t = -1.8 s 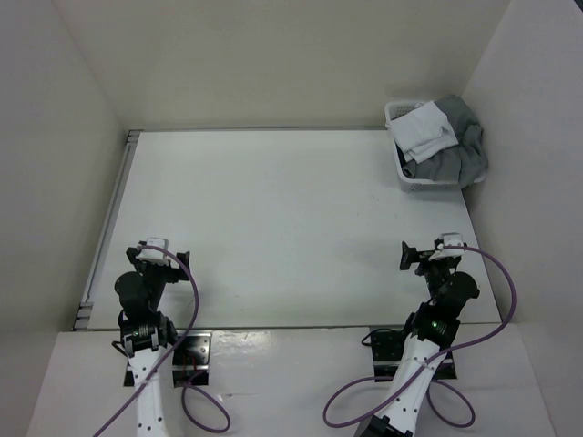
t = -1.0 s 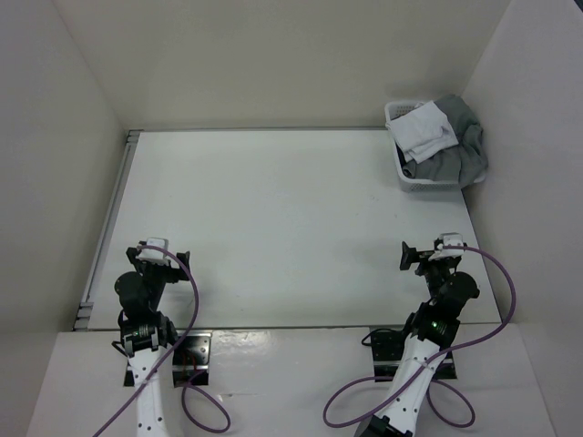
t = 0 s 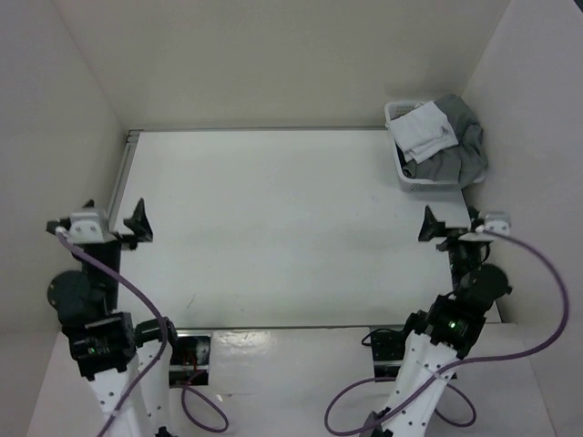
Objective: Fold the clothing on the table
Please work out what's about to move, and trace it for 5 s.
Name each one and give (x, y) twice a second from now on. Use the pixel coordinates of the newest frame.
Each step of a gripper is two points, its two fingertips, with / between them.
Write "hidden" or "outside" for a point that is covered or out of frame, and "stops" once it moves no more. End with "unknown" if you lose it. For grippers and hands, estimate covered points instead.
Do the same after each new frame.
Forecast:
white cloth garment: (422, 132) (422, 132) (422, 132) (422, 132) (421, 132) (421, 134) (412, 125) (288, 227) (269, 244) stops
robot's left gripper: (95, 197)/(140, 196) (121, 177)/(156, 175) (153, 190)/(180, 188) (156, 195)/(183, 194) (156, 196)/(183, 195) (156, 196)/(183, 195) (156, 196)/(184, 195) (159, 196)/(186, 196) (213, 211)/(235, 226) (174, 212)/(202, 229) (168, 231)/(188, 248)
robot's right gripper: (431, 203)/(470, 204) (399, 166)/(431, 167) (394, 167)/(423, 168) (402, 141)/(429, 143) (419, 140)/(434, 142) (418, 147)/(418, 147) (404, 101)/(404, 101) (342, 144)/(371, 123) (347, 186)/(375, 171) (345, 190)/(373, 175) (348, 191)/(376, 175)

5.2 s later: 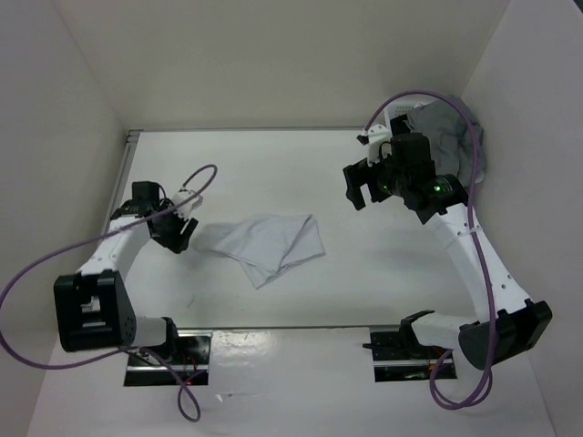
white cloth garment: (269, 244) (269, 244) (269, 244) (269, 244) (269, 244) (269, 244) (269, 244) (269, 243) (268, 239) (268, 230) (268, 218)
robot's left gripper: (171, 235)/(187, 246) (189, 243)/(197, 246) (195, 243)/(201, 245) (202, 245)/(202, 245) (201, 244)/(201, 244) (202, 244)/(202, 244) (202, 245)/(202, 245) (203, 245)/(203, 245) (204, 246)/(204, 246) (199, 241)/(199, 241) (204, 202)/(204, 202)
robot's right gripper: (348, 194)/(375, 178) (349, 196)/(377, 180) (346, 198)/(373, 182) (309, 244)/(326, 220) (288, 274)/(296, 246) (276, 266)/(283, 240) (264, 266)/(272, 241) (269, 272)/(275, 247) (278, 262)/(279, 256) (282, 242)/(282, 242) (285, 210)/(285, 210)

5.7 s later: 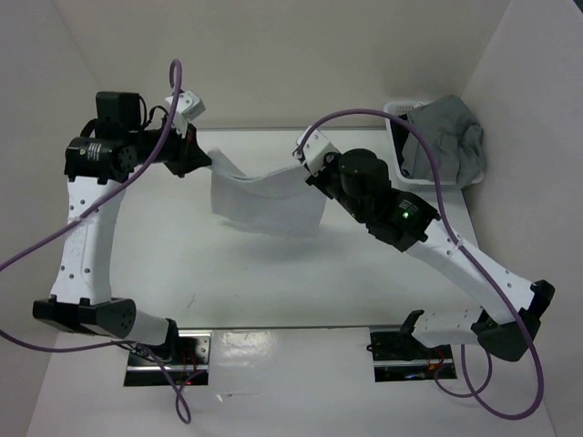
white cloth garment: (268, 200) (284, 162) (294, 166) (295, 206) (286, 251) (284, 280) (294, 274) (294, 273) (295, 273) (282, 249) (266, 219)
robot's left gripper: (211, 160)/(211, 160) (227, 140)/(227, 140) (226, 115)/(226, 115) (226, 221)/(226, 221) (231, 262)/(232, 264) (224, 231)/(230, 247) (234, 242)/(241, 256) (251, 249)/(255, 258) (261, 259)/(262, 263) (253, 229)/(253, 229) (235, 208)/(235, 208)
robot's right gripper: (319, 161)/(319, 161) (341, 130)/(341, 130) (345, 90)/(345, 90) (321, 198)/(321, 198) (312, 250)/(312, 250) (313, 262)/(313, 240) (335, 224)/(350, 194) (346, 208)/(368, 182) (344, 210)/(365, 183) stops

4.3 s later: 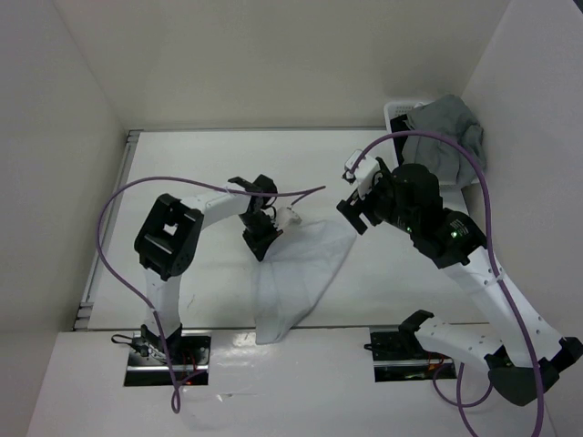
white cloth garment: (295, 272) (265, 219) stops
robot's left gripper: (261, 259)/(261, 259) (239, 203)/(239, 203) (216, 200)/(236, 210) (194, 206)/(208, 222) (211, 249)/(216, 265) (169, 215)/(190, 226) (149, 215)/(170, 213) stops
robot's right gripper: (343, 209)/(365, 183) (343, 213)/(365, 187) (342, 213)/(363, 188) (337, 212)/(357, 187) (338, 201)/(361, 181) (298, 220)/(314, 200) (267, 215)/(279, 195) (243, 215)/(251, 199) (252, 229)/(259, 214) (248, 223)/(254, 210) (245, 218)/(252, 204)

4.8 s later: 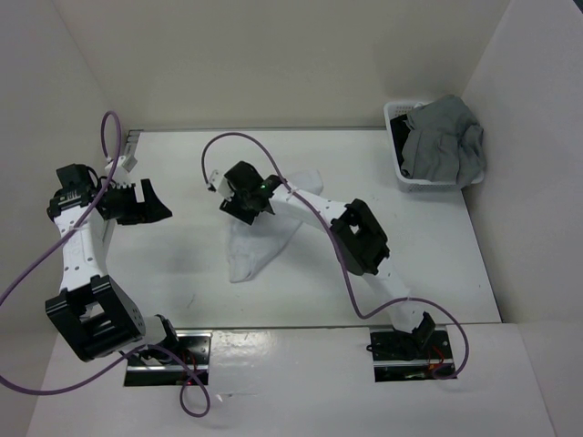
white cloth garment: (268, 221) (268, 221) (272, 229) (277, 238) (280, 243) (280, 243) (280, 243) (280, 243) (279, 240) (271, 232) (270, 229)
robot's left gripper: (149, 214)/(171, 213) (150, 214)/(171, 212) (151, 214)/(172, 212) (151, 215)/(172, 213) (171, 218)/(191, 219) (214, 238)/(230, 245) (218, 248)/(234, 255) (232, 250)/(232, 250) (235, 240)/(235, 240) (222, 229)/(222, 229) (219, 224)/(219, 224)
robot's right gripper: (244, 218)/(252, 203) (250, 216)/(251, 215) (261, 201)/(261, 201) (303, 265)/(304, 261) (317, 271)/(319, 247) (331, 225)/(344, 207) (328, 222)/(341, 204) (327, 229)/(340, 212) (326, 236)/(338, 219) (321, 246)/(331, 229) (292, 280)/(295, 259)

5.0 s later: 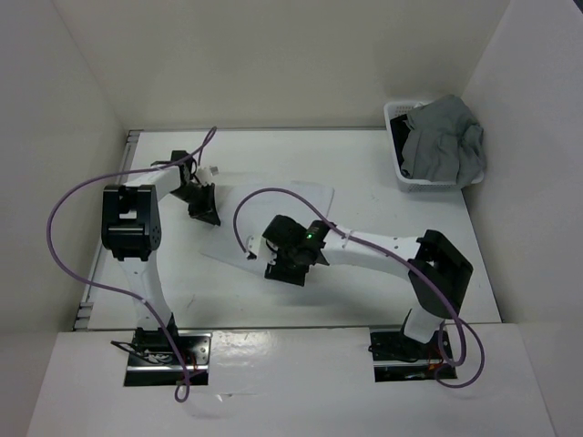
white cloth garment: (270, 229) (269, 228) (269, 228) (269, 227) (269, 223) (266, 213) (262, 200) (260, 196) (259, 196) (256, 192) (258, 191)
robot's left gripper: (219, 224)/(219, 224) (218, 223)/(218, 223) (218, 223)/(218, 223) (218, 223)/(218, 223) (218, 223)/(218, 223) (202, 226)/(221, 223) (204, 246)/(214, 245) (210, 243)/(217, 241) (220, 241)/(223, 240) (220, 240)/(220, 240) (208, 198)/(208, 198)
robot's right gripper: (292, 280)/(295, 259) (287, 287)/(289, 266) (288, 293)/(289, 272) (288, 287)/(288, 273) (288, 276)/(288, 276) (294, 252)/(294, 252) (292, 233)/(292, 233) (297, 227)/(297, 227) (292, 222)/(292, 222) (293, 217)/(293, 217) (300, 174)/(300, 174)

